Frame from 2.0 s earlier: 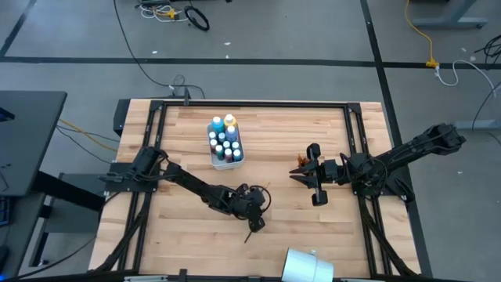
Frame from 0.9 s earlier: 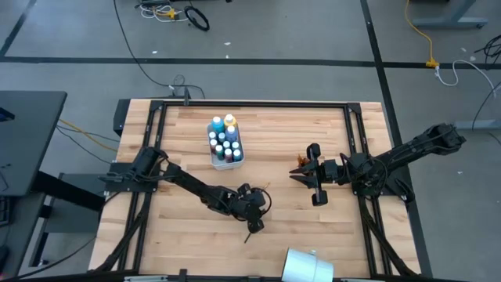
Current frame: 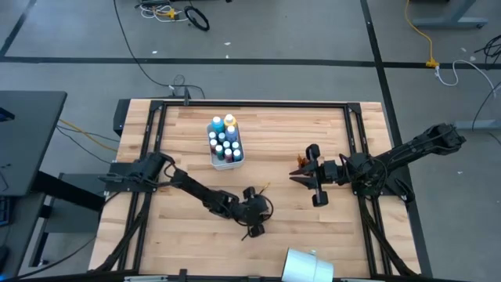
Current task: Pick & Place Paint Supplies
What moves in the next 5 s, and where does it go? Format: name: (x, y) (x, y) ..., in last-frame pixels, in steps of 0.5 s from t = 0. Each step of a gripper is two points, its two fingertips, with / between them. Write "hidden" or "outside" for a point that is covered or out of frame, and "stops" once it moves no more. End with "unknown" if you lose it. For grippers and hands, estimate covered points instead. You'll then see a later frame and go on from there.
thin black paintbrush with orange bristles: (258, 197) (251, 190) (265, 184) (274, 190) (280, 192) (282, 196) stops
thin dark paintbrush: (254, 225) (254, 218) (260, 205) (264, 193) (265, 190) (265, 187) (265, 184) (270, 181) (296, 165) (311, 160) (307, 167)
robot's left gripper: (265, 209)/(267, 215) (265, 211)/(265, 211) (273, 199)/(273, 199) (271, 190)/(271, 190) (271, 191)/(271, 192) (271, 187)/(271, 187) (272, 182)/(272, 183) (271, 183)/(271, 186) (265, 188)/(265, 191) stops
robot's right gripper: (290, 177)/(290, 174) (290, 180)/(290, 176) (291, 179)/(290, 176) (276, 186)/(275, 178) (258, 192)/(257, 180) (259, 190)/(258, 179) (259, 187)/(259, 182) (260, 186)/(260, 185) (288, 165)/(288, 164) (304, 157)/(305, 156) (309, 162)/(309, 161)

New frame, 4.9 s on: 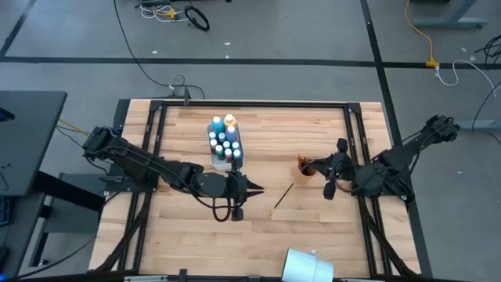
thin black paintbrush with orange bristles: (283, 198) (283, 198) (283, 198) (283, 198) (282, 198) (278, 196) (277, 194) (277, 193) (277, 193) (275, 197) (272, 201)
robot's left gripper: (263, 189)/(263, 192) (263, 189)/(263, 192) (262, 189)/(262, 192) (249, 195)/(249, 197) (261, 198)/(261, 207) (273, 211)/(273, 220) (268, 204)/(269, 213) (261, 196)/(263, 204) (260, 195)/(262, 203) (259, 196)/(259, 197) (251, 191)/(251, 192)
robot's right gripper: (307, 163)/(307, 162) (313, 164)/(313, 162) (305, 175)/(306, 173) (303, 175)/(304, 171) (292, 167)/(296, 160) (289, 169)/(292, 161) (287, 173)/(290, 165) (287, 173)/(290, 165) (287, 173)/(290, 165) (287, 173)/(290, 165) (279, 181)/(280, 173)

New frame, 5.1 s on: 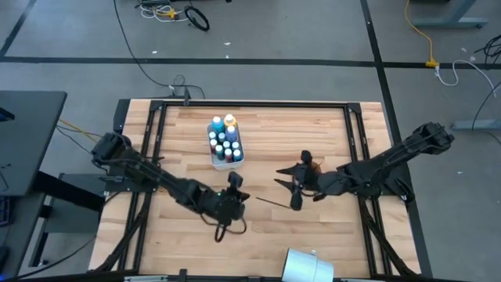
thin black paintbrush with orange bristles: (272, 202) (273, 201) (276, 202) (274, 207) (269, 201) (273, 189) (276, 187) (284, 179) (310, 169) (312, 160) (311, 162)
robot's left gripper: (249, 194)/(249, 194) (251, 191)/(251, 191) (260, 184)/(260, 184) (259, 193)/(259, 193) (255, 187)/(255, 187) (260, 179)/(260, 179) (261, 179)/(260, 179) (259, 182)/(259, 183) (250, 180)/(251, 182) stops
robot's right gripper: (275, 179)/(277, 172) (266, 192)/(266, 185) (265, 190)/(265, 184) (264, 186)/(265, 180) (264, 188)/(264, 182) (264, 188)/(264, 182) (264, 184)/(264, 184) (271, 175)/(271, 175) (300, 164)/(300, 164) (308, 151)/(308, 151) (304, 154)/(304, 153)

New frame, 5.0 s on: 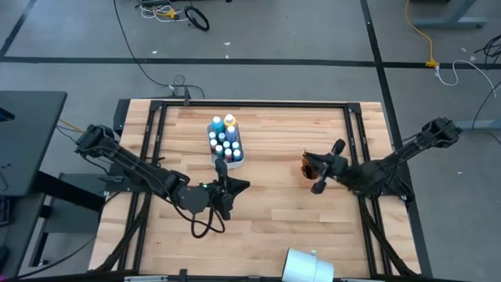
robot's left gripper: (249, 182)/(249, 184) (250, 183)/(250, 185) (248, 185)/(248, 187) (218, 180)/(218, 182) (198, 193)/(197, 195) (199, 178)/(199, 179) (197, 169)/(197, 170) (201, 164)/(201, 165) (197, 155)/(197, 156) (196, 170)/(196, 171) (197, 171)/(197, 172)
robot's right gripper: (303, 153)/(304, 152) (306, 164)/(306, 164) (304, 165)/(305, 161) (310, 162)/(311, 158) (310, 155)/(312, 151) (313, 159)/(314, 155) (316, 163)/(317, 160) (319, 164)/(320, 160) (321, 168)/(321, 165) (323, 189)/(322, 185) (325, 198)/(324, 195)

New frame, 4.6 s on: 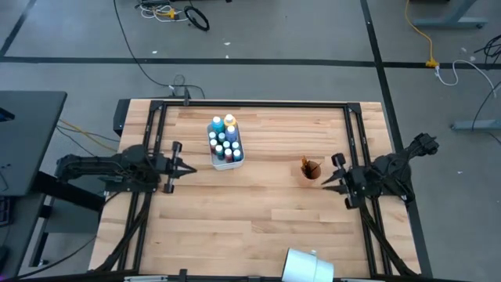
robot's right gripper: (322, 187)/(321, 183) (325, 198)/(324, 195) stops

